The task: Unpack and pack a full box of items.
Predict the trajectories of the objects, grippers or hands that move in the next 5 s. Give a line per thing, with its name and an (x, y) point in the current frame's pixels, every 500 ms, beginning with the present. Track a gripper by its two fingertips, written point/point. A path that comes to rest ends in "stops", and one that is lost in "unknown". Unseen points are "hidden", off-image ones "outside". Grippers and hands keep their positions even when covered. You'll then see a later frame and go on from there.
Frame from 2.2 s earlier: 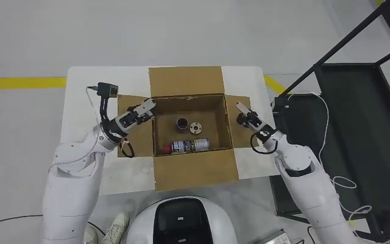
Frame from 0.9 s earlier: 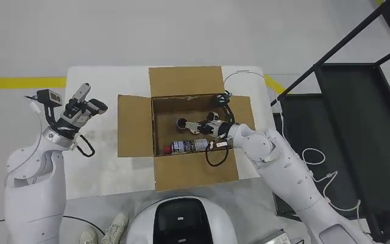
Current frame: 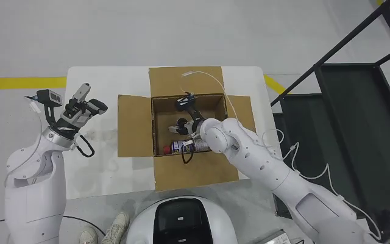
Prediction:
dark metal cylinder: (182, 125) (182, 125) (182, 125) (182, 125) (182, 125) (185, 125) (195, 125) (203, 124) (206, 122) (239, 113) (257, 112)
robot's right gripper: (168, 130)/(195, 116) (166, 132)/(193, 117) (163, 133)/(190, 118) (166, 131)/(190, 120) (173, 124)/(181, 121) (177, 122)/(186, 117) (191, 124)/(200, 118) (194, 124)/(203, 119) (196, 123)/(205, 118) (232, 112)/(243, 109) (263, 110)/(272, 110)

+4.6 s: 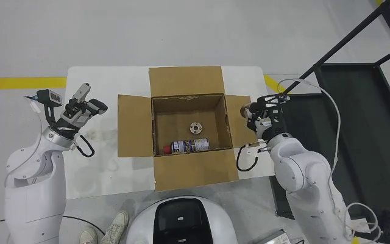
dark metal cylinder: (247, 111) (259, 112) (263, 117) stops
robot's right gripper: (243, 109)/(254, 107) (262, 109)/(271, 109) (260, 113)/(268, 113) (257, 115)/(265, 116) (252, 115)/(274, 117) (261, 102)/(294, 103) (213, 119)/(245, 98) (207, 121)/(237, 100) stops

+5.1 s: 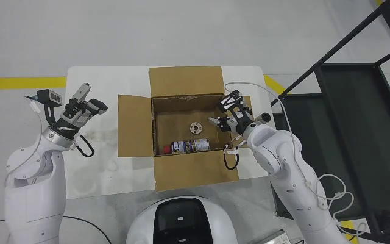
robot's right gripper: (207, 121)/(237, 100) (196, 128)/(223, 105) (185, 135)/(211, 118) (185, 136)/(211, 119) (181, 136)/(206, 122) (178, 136)/(204, 124) (184, 134)/(200, 126) (187, 130)/(194, 126) (189, 133)/(196, 128) (185, 137)/(197, 130) (179, 139)/(204, 125)

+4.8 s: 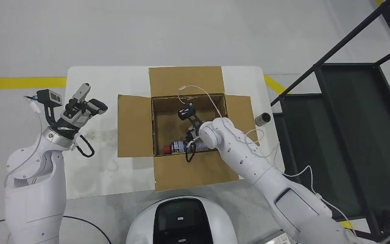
silver flange with holes: (193, 131) (193, 131) (191, 128) (189, 124) (190, 123) (190, 123) (202, 125) (235, 131) (267, 137) (265, 138) (262, 139)
robot's right gripper: (180, 139)/(203, 126) (180, 138)/(200, 127) (185, 132)/(193, 127) (183, 129)/(191, 123) (182, 128)/(191, 122) (182, 128)/(191, 122) (182, 128)/(190, 122) (216, 136)/(225, 130) (258, 138)/(266, 137) (256, 140)/(265, 141) (253, 139)/(261, 140)

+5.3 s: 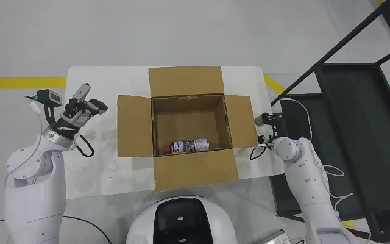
spray can with red cap: (186, 146) (186, 146) (186, 146) (186, 146) (186, 146) (186, 146) (186, 146) (187, 145) (190, 140) (194, 132) (198, 125)
robot's right gripper: (248, 138)/(268, 140) (259, 130)/(287, 133) (222, 120)/(250, 103) (196, 136)/(212, 107) (195, 137)/(211, 107) (186, 145)/(192, 114) (188, 149)/(193, 121) (186, 152)/(191, 124) (186, 149)/(190, 129) (183, 137)/(185, 125) (183, 128)/(186, 114)

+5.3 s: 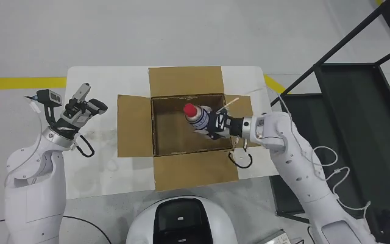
spray can with red cap: (200, 120) (216, 124) (231, 127) (246, 132) (262, 137) (275, 142) (279, 149) (274, 152) stops
robot's right gripper: (194, 132)/(198, 115) (218, 137)/(225, 120) (218, 137)/(225, 120) (251, 137)/(258, 121) (267, 146)/(273, 134) (266, 146)/(273, 134) (270, 155)/(280, 144) (266, 153)/(276, 145) (264, 148)/(275, 142) (258, 162)/(281, 147) (264, 166)/(287, 152)

